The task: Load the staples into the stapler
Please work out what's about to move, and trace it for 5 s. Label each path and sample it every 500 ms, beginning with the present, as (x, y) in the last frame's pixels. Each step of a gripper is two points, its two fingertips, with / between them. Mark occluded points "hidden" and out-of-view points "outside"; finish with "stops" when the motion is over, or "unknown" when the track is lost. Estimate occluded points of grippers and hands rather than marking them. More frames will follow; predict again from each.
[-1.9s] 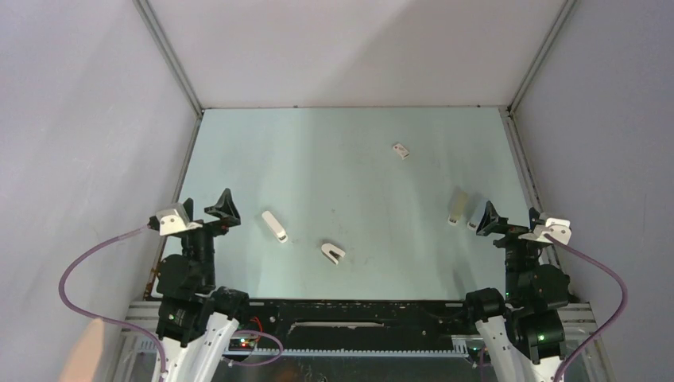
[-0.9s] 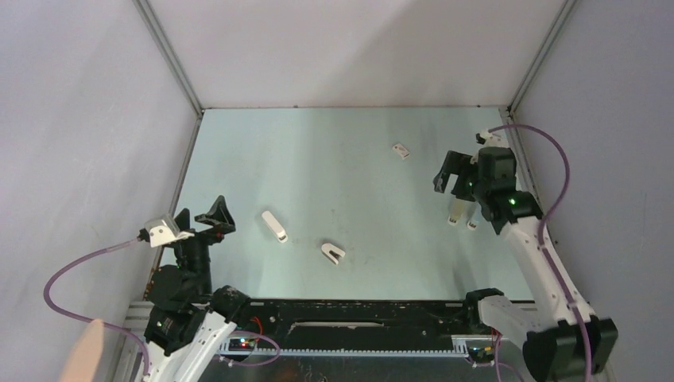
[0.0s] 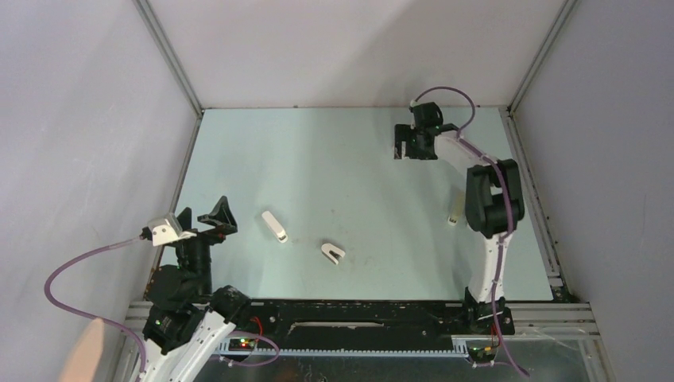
small white staple box: (401, 151) (401, 151) (398, 154) (393, 169) (385, 204) (376, 245) (375, 239) (375, 238) hidden hidden hidden
robot's left gripper: (190, 206)/(223, 196) (189, 206)/(222, 195) (188, 206)/(222, 196) (192, 204)/(227, 195) (237, 194)/(270, 195) (277, 206)/(304, 213) (303, 212)/(329, 224) (342, 213)/(364, 232) (362, 224)/(377, 244) (368, 232)/(378, 247) (373, 233)/(379, 242)
robot's right gripper: (397, 157)/(420, 157) (392, 152)/(413, 152) (391, 154)/(403, 153) (389, 166)/(396, 165) (378, 224)/(385, 221) (377, 248)/(390, 240) (390, 241)/(407, 235) (389, 226)/(402, 225) (386, 229)/(393, 229) (386, 230)/(390, 230) (385, 232)/(388, 233)

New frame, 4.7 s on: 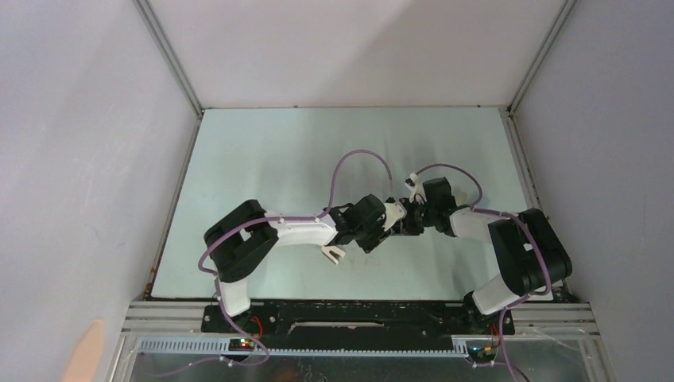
robot's left gripper: (371, 234)/(378, 245) (374, 233)/(379, 242) (374, 234)/(378, 241) (374, 234)/(379, 242) (373, 234)/(378, 243) (374, 236)/(379, 243) (376, 237)/(380, 244) (360, 234)/(373, 250) (355, 241)/(368, 244) (366, 242)/(374, 240) (368, 240)/(373, 238)

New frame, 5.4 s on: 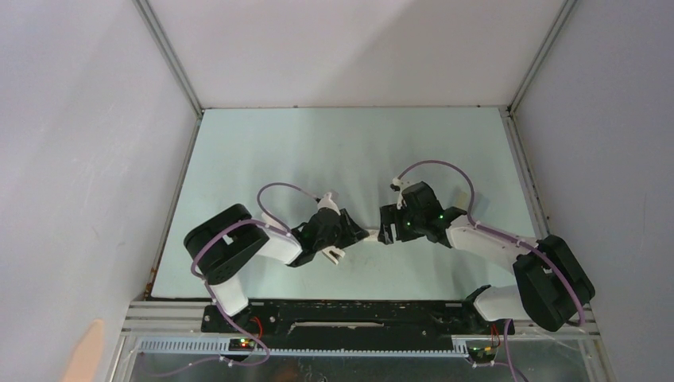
robot's left gripper: (363, 234)/(368, 232) (358, 233)/(364, 231) (359, 234)/(364, 231) (363, 234)/(368, 231) (364, 232)/(369, 228) (366, 232)/(370, 229) (367, 232)/(371, 229) (371, 232)/(373, 230) (362, 236)/(366, 232) (357, 217)/(369, 217) (356, 221)/(369, 234)
robot's right gripper: (379, 238)/(398, 234) (373, 240)/(388, 224) (376, 241)/(384, 222) (376, 240)/(381, 224) (378, 241)/(382, 229) (376, 241)/(379, 230) (374, 241)/(377, 232) (372, 242)/(374, 232) (371, 227)/(378, 213) (392, 228)/(409, 223) (388, 237)/(400, 237)

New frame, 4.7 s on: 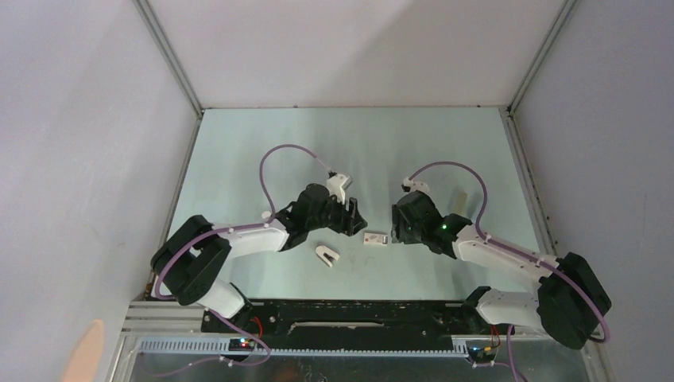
robot's left gripper: (353, 216)/(367, 223) (360, 227)/(371, 243) (367, 233)/(375, 249) (370, 232)/(378, 248) (366, 232)/(376, 251) (368, 233)/(377, 253) (370, 238)/(376, 249) (371, 239)/(376, 248) (370, 238)/(376, 249) (368, 232)/(378, 252) (382, 224)/(392, 246)
robot's right gripper: (393, 233)/(408, 232) (385, 240)/(394, 240) (386, 239)/(390, 239) (387, 238)/(387, 238) (386, 238)/(386, 238) (386, 238)/(386, 238) (387, 237)/(387, 237) (397, 232)/(397, 232) (407, 230)/(407, 230) (409, 229)/(409, 229) (403, 231)/(403, 231)

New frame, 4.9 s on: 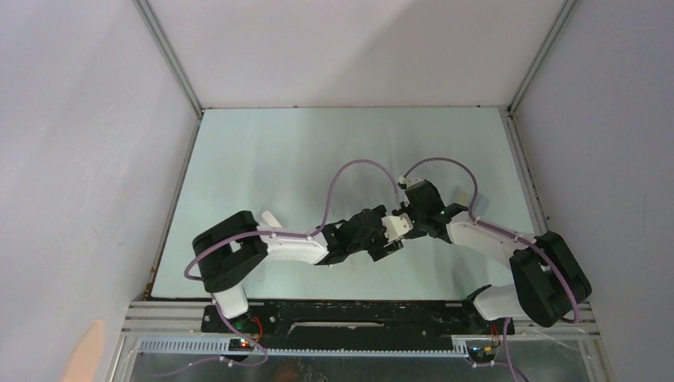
robot's left gripper: (381, 223)/(392, 245) (379, 228)/(388, 247) (378, 234)/(382, 244) (377, 235)/(381, 244) (373, 229)/(382, 249) (351, 207)/(375, 226) (307, 242)/(334, 238) (311, 255)/(322, 251) (316, 256)/(327, 251) (323, 257)/(324, 256) (322, 256)/(322, 256)
robot's right gripper: (403, 231)/(404, 231) (399, 228)/(399, 228) (399, 228)/(399, 228) (401, 227)/(401, 227) (400, 229)/(406, 227) (393, 220)/(412, 215) (381, 224)/(402, 216) (377, 227)/(398, 218) (375, 230)/(395, 220) (367, 233)/(387, 223) (355, 242)/(375, 231)

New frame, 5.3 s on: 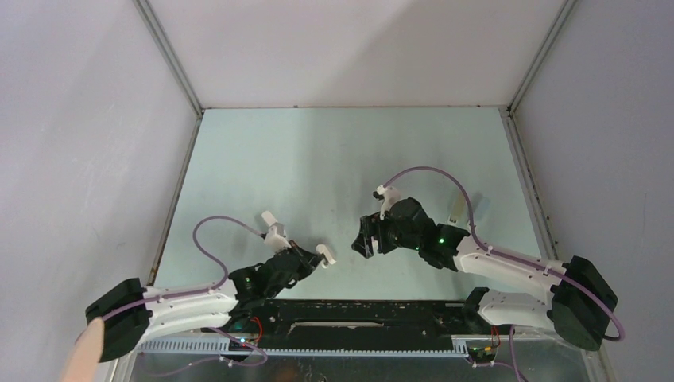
white mini stapler: (325, 255) (325, 250) (326, 247) (329, 245) (339, 243) (350, 240) (354, 238) (354, 235) (354, 233) (348, 232) (347, 234)
robot's left gripper: (321, 255)/(321, 255) (322, 248)/(322, 248) (324, 248)/(324, 248) (325, 245)/(325, 245) (325, 237)/(325, 237) (340, 241)/(340, 241) (348, 241)/(348, 241) (346, 240)/(346, 240) (344, 235)/(344, 235) (337, 232)/(337, 232) (344, 235)/(344, 235)
robot's right gripper: (353, 245)/(372, 236) (336, 244)/(352, 237) (328, 250)/(342, 245) (330, 250)/(334, 249) (338, 241)/(343, 239) (357, 233)/(361, 231) (365, 231)/(369, 229) (362, 227)/(366, 226) (356, 218)/(364, 216) (354, 210)/(372, 203) (343, 220)/(362, 216)

